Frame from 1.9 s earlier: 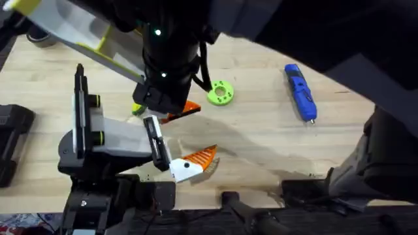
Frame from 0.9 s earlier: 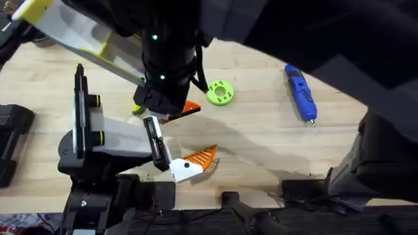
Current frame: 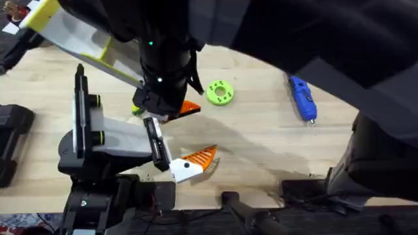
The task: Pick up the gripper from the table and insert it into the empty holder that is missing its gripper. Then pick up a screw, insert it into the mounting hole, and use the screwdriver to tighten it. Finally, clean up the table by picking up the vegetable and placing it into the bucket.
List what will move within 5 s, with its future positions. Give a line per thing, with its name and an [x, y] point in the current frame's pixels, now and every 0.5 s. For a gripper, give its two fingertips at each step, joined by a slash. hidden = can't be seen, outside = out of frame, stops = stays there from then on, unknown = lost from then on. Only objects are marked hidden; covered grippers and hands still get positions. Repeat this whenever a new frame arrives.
small black screw: hidden hidden hidden [168, 108] [168, 108] [168, 108] [168, 108] [167, 107] [165, 104] [168, 113] [171, 121]
robot's left gripper: [202, 110]/[217, 145] [202, 110]/[217, 145] [202, 110]/[217, 145] [202, 110]/[217, 145] [202, 110]/[217, 145] [202, 110]/[217, 145] [202, 110]/[217, 145] [200, 108]/[216, 142] [200, 104]/[216, 140] [205, 114]/[211, 127] [208, 122]/[208, 122]
robot's right gripper: [165, 109]/[165, 109] [164, 120]/[172, 95] [164, 120]/[176, 83] [180, 90]/[200, 55] [208, 84]/[233, 57] [223, 98]/[245, 72] [221, 107]/[237, 77] [222, 109]/[238, 78] stops

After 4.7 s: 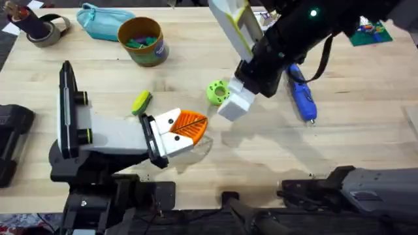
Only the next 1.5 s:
robot's right gripper: [223, 111]/[238, 80] [223, 111]/[238, 81] [226, 105]/[244, 77] [269, 72]/[300, 58]

